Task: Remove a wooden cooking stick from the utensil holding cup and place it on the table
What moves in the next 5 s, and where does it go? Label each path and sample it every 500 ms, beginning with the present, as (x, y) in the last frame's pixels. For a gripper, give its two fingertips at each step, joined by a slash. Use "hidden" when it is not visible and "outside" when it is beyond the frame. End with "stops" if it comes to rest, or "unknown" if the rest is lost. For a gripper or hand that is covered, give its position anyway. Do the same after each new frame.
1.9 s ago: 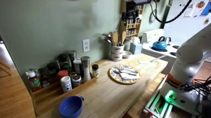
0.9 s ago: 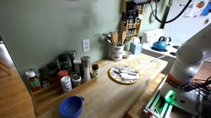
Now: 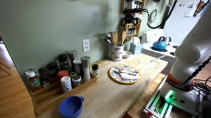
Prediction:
wooden cooking spoon: (122, 44) (122, 44) (122, 44) (122, 44) (122, 44) (122, 44) (122, 40) (123, 35) (125, 31) (127, 30) (127, 30)
gripper: (134, 29)/(125, 30) (131, 29)/(123, 29) (130, 30)/(122, 29) (128, 32)/(120, 31) (127, 33)/(122, 32) (125, 32)/(124, 32) (125, 30)/(124, 30) (128, 23)/(127, 23) (132, 18)/(131, 18) (134, 18)/(133, 17) (139, 18)/(138, 17)

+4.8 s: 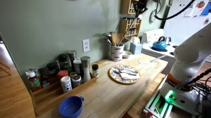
wooden cooking spoon: (128, 30) (127, 30) (126, 34) (124, 43) (122, 52) (118, 53) (117, 55) (116, 55) (116, 55) (115, 51) (115, 54)
gripper: (137, 18)/(136, 17) (139, 18)/(138, 17) (135, 24)/(135, 24) (134, 38)/(133, 37) (134, 45)/(133, 44) (130, 47)/(129, 46) (128, 50)/(128, 50) (128, 51)/(128, 50) (128, 50)/(128, 49) (129, 48)/(129, 47) (129, 53)/(128, 52)

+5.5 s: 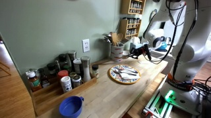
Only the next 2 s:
wooden cooking spoon: (115, 58) (114, 61) stops
gripper: (127, 57)/(127, 56) (128, 60)/(126, 57) (130, 61)/(127, 55) (131, 56)/(127, 51) (135, 49)/(129, 46)

